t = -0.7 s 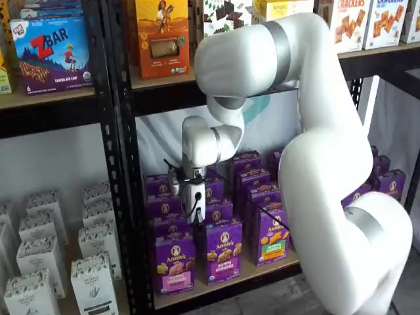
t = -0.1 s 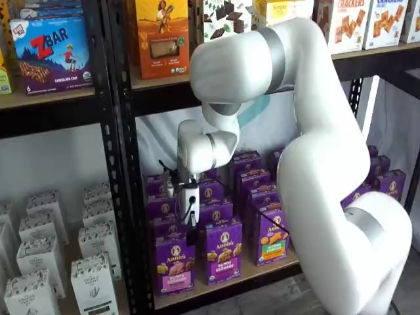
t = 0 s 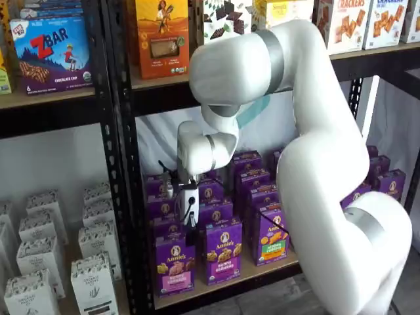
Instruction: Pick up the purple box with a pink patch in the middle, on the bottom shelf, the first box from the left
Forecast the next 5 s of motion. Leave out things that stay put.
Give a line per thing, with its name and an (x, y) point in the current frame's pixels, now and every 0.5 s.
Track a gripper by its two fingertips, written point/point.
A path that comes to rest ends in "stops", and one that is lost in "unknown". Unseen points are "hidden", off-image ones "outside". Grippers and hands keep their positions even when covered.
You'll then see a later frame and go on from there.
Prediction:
purple box with pink patch: (175, 265) (175, 265) (175, 265) (175, 265) (175, 265) (175, 265) (175, 265) (175, 265) (176, 267) (180, 271) (185, 274)
robot gripper: (190, 246)/(185, 232) (190, 250)/(185, 236) (190, 254)/(184, 240) (190, 257)/(184, 243) (189, 258)/(183, 245) (188, 260)/(182, 246) (187, 259)/(183, 248) (187, 258)/(184, 250) (187, 257)/(184, 250) (190, 258)/(187, 251) (192, 260)/(189, 253)

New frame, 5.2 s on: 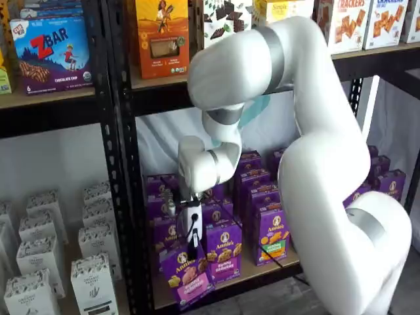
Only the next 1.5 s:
purple box with pink patch: (186, 274) (191, 273) (198, 274) (205, 275)
robot gripper: (193, 259)/(190, 252) (198, 257)/(195, 249) (204, 257)/(201, 249) (213, 257)/(209, 250)

